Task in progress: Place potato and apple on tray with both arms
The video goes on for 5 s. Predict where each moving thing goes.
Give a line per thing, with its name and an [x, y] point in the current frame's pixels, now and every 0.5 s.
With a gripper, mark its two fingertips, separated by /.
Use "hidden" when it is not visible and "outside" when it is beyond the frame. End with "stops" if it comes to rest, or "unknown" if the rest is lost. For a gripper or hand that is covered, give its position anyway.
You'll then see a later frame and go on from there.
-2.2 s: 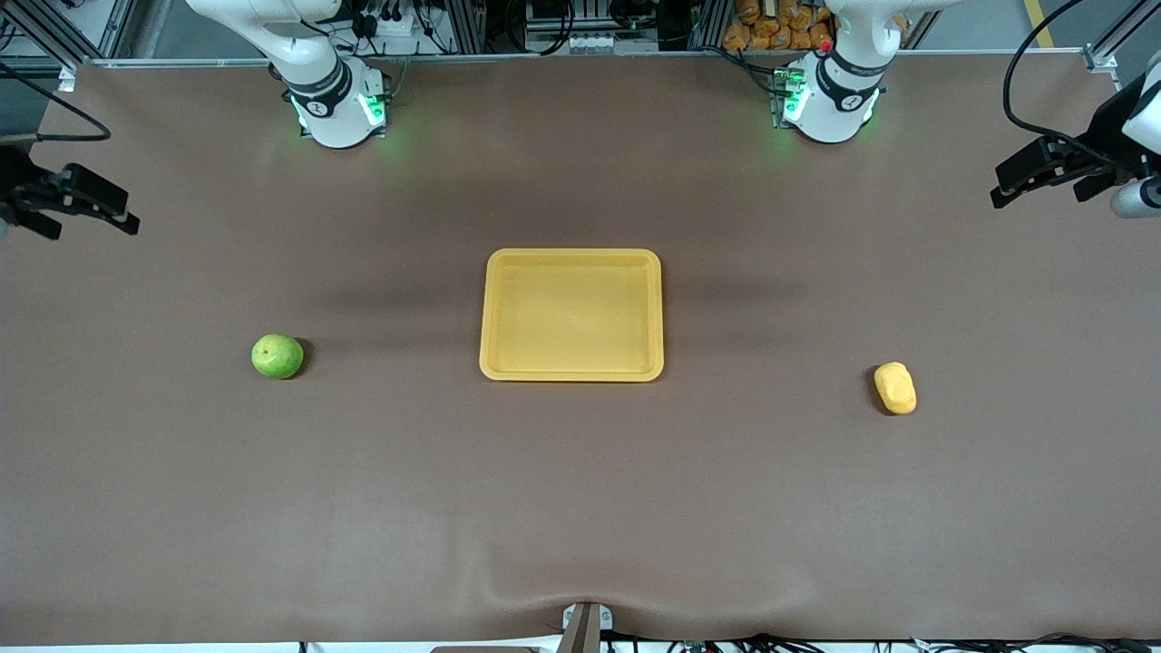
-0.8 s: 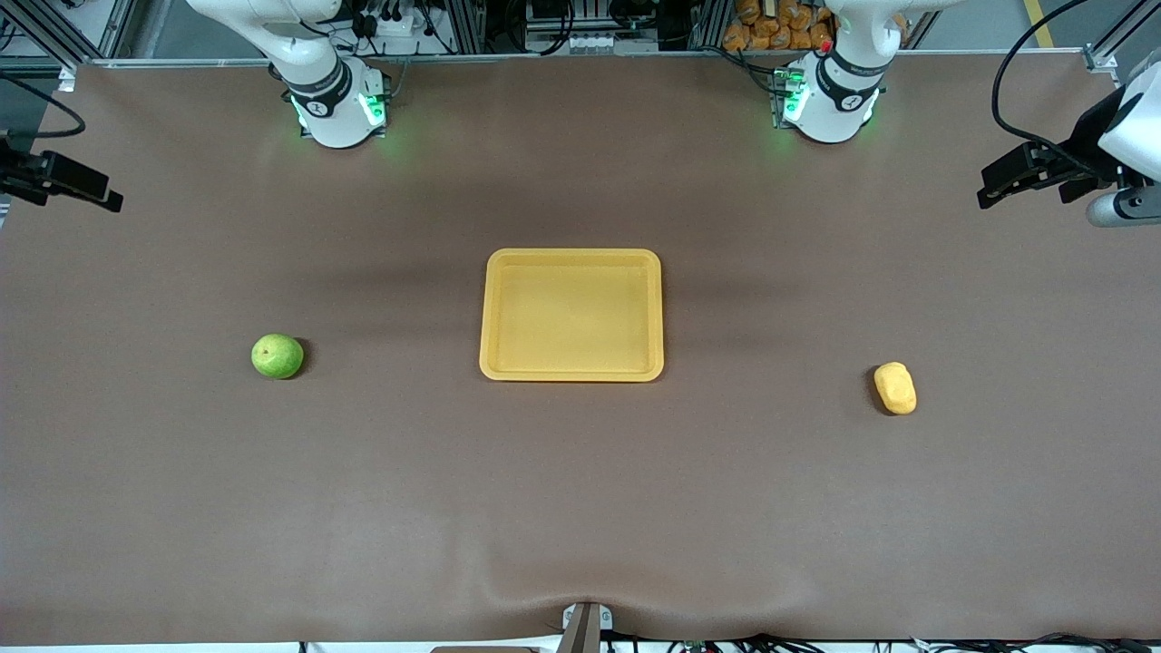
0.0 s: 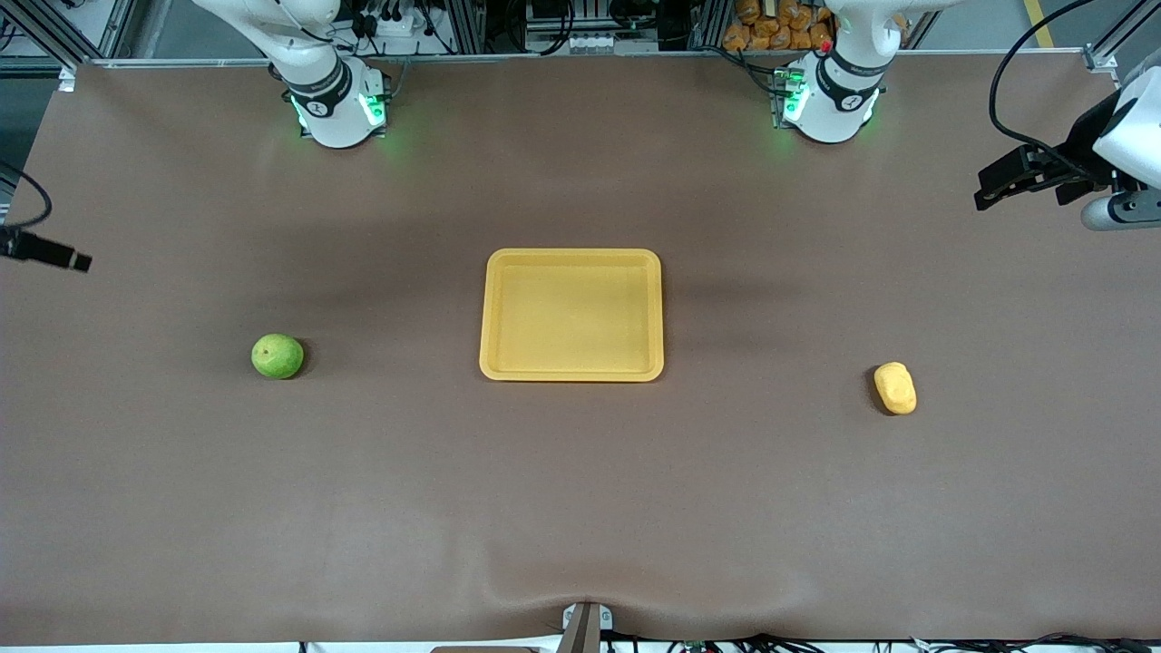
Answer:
robot's left gripper: [987, 210]/[1063, 203] [981, 218]/[1057, 211] [970, 245]/[1042, 238] [955, 275]/[1023, 270] [943, 301]/[1007, 296] [951, 328]/[1015, 321] [942, 353]/[1003, 347] [933, 367]/[992, 363] [918, 381]/[975, 380] [905, 394]/[959, 392] [902, 399]/[954, 396]
robot's right gripper: [30, 251]/[88, 266] [48, 296]/[104, 311] [76, 313]/[131, 326] [154, 353]/[208, 361] [219, 363]/[269, 367] [231, 372]/[278, 377] [230, 369]/[277, 373] [237, 362]/[282, 366] [239, 354]/[285, 358] stops

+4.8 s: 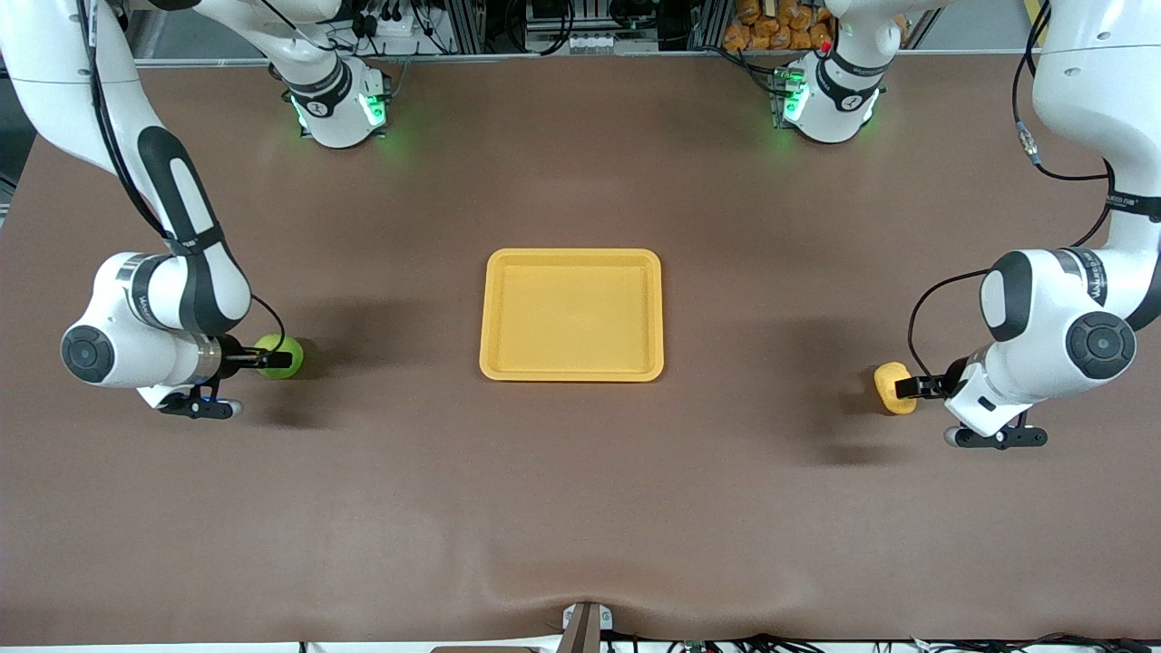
green apple: [278, 355] [278, 355] [276, 355] [276, 355] [280, 335] [332, 314] [400, 295] [461, 280] [489, 284] [514, 288] [517, 295]
yellow potato: [894, 388] [894, 388] [894, 388] [894, 388] [894, 390] [882, 389] [865, 387] [827, 379] [754, 357] [692, 337] hidden
robot's left gripper: [906, 397]/[958, 395] [899, 402]/[950, 397] [884, 402]/[933, 398] [881, 400]/[930, 396] [886, 399]/[917, 397] [885, 404]/[911, 402] [866, 404]/[894, 405] [818, 389]/[847, 390] [746, 369]/[774, 368] [684, 349]/[711, 346] [655, 345]/[683, 344]
robot's right gripper: [245, 354]/[289, 358] [246, 355]/[291, 359] [248, 356]/[293, 359] [253, 357]/[291, 361] [250, 343]/[289, 344] [328, 314]/[367, 307] [395, 297]/[435, 296] [439, 281]/[480, 287] [467, 280]/[506, 291] [496, 284]/[532, 300] [498, 288]/[531, 307]

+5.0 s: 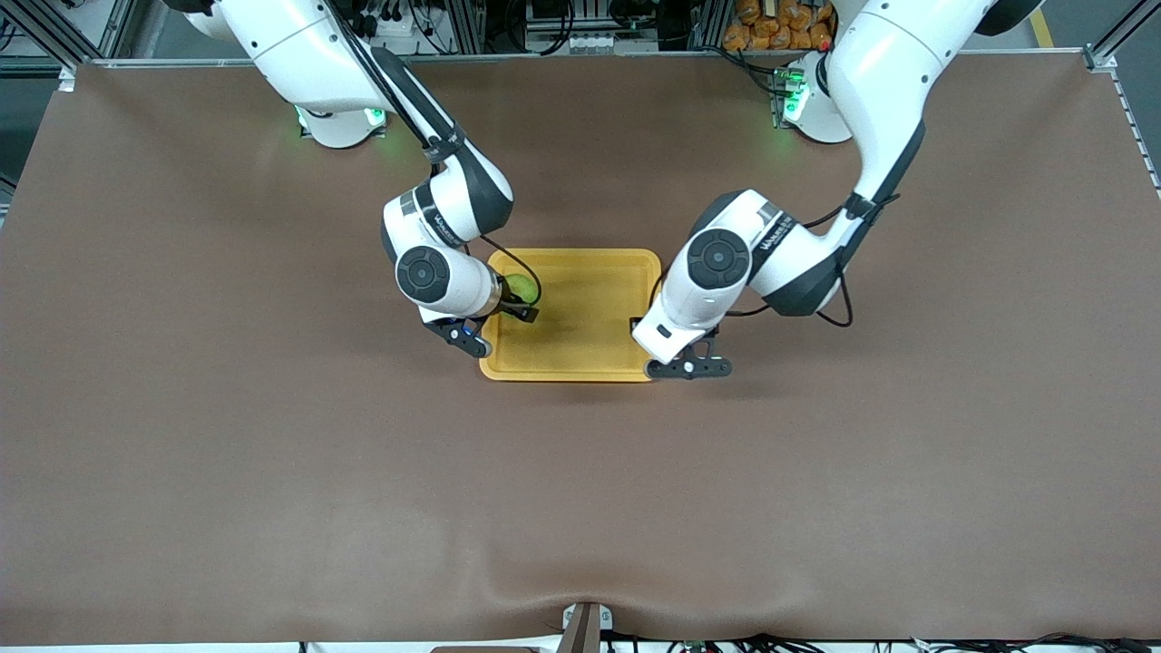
robot's left gripper: [652, 344]/[679, 343] [636, 339]/[663, 339] [624, 330]/[650, 330] [626, 331]/[652, 330] [617, 343]/[664, 340] [726, 371]/[784, 355] [840, 338]/[905, 318] [942, 283]/[1016, 273] [991, 215]/[1070, 209] [972, 178]/[1050, 173] [977, 170]/[1056, 166]
robot's right gripper: [498, 289]/[531, 308] [493, 294]/[526, 316] [488, 291]/[526, 318] [401, 304]/[448, 325] [272, 311]/[323, 324] [134, 262]/[197, 265] [45, 215]/[114, 214] [66, 207]/[137, 208] [84, 199]/[154, 203] stops

